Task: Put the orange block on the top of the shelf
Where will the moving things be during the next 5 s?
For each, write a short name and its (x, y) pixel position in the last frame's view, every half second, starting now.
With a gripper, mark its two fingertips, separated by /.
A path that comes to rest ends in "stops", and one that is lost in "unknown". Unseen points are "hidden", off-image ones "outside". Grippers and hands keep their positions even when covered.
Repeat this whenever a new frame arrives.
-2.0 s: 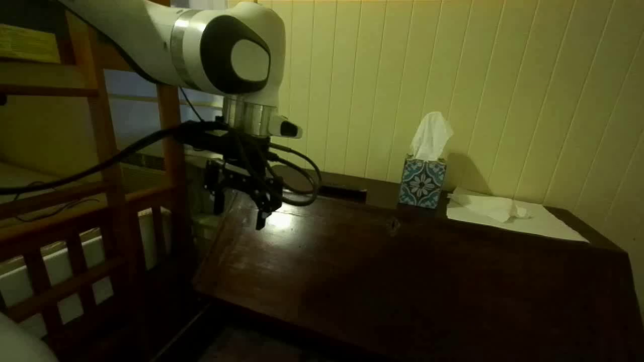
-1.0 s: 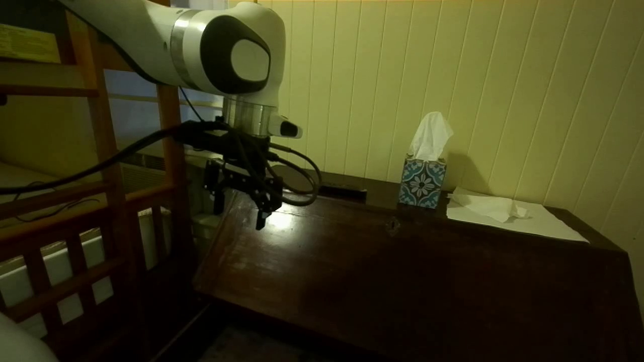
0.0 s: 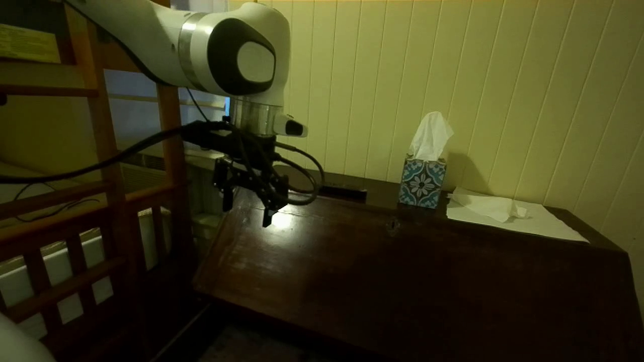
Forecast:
gripper: (268, 225)/(231, 211) (303, 248)/(267, 235) (326, 310)/(288, 294) (327, 312)/(289, 296) (325, 342)/(288, 323) outside outside outside outside stops

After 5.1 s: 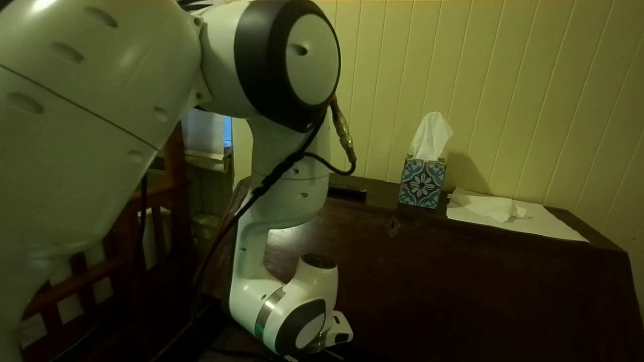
orange block: hidden hidden hidden hidden hidden hidden (304, 241) (304, 239) (308, 203) (308, 173) (307, 170)
gripper: outside outside outside outside outside (288, 332)/(277, 322) (306, 262)/(294, 254) (313, 243)/(300, 235) (319, 201)/(305, 199) (316, 165)/(303, 166) (311, 174)/(301, 176)

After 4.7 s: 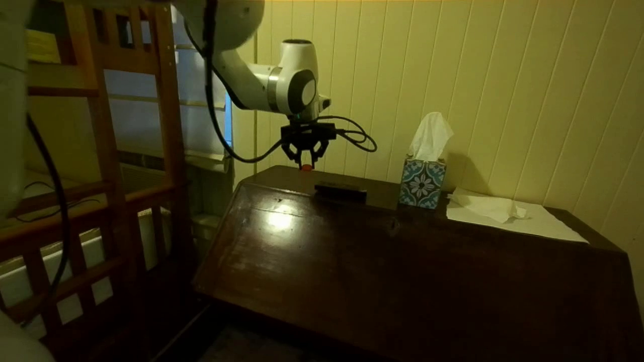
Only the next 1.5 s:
orange block: (307, 168) (307, 173) (307, 178) (307, 182)
gripper: (313, 167)/(302, 168) (311, 179)/(302, 181) (314, 173)/(294, 176) (297, 146)/(269, 145)

